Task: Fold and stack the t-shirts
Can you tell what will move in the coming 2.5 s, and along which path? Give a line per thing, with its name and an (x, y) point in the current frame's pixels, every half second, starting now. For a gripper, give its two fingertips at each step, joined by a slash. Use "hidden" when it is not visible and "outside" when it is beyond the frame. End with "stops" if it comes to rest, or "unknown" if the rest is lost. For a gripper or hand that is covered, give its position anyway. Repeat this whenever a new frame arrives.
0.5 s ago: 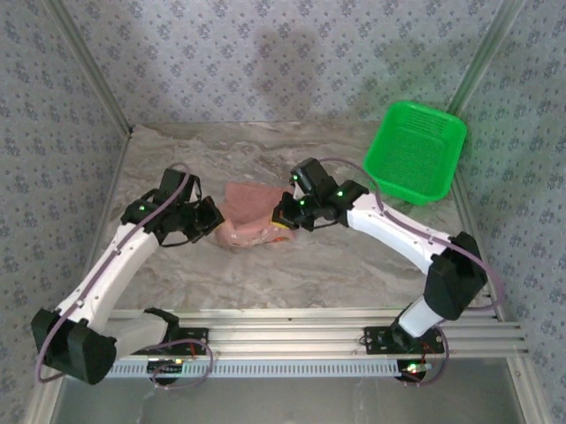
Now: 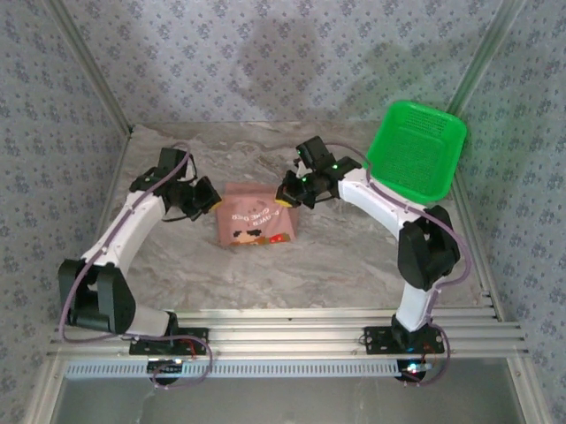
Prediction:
pink printed t-shirt: (256, 215) (259, 204) (258, 199) stops
robot's left gripper: (219, 202)/(219, 202) (224, 179)/(224, 179) (228, 162)/(236, 151) (164, 156)/(184, 136) (148, 227)/(177, 217) (159, 209)/(188, 204)
robot's right gripper: (278, 200)/(278, 201) (284, 187)/(284, 187) (292, 162)/(299, 171) (331, 158)/(353, 172) (389, 227)/(419, 235) (380, 200)/(410, 204)

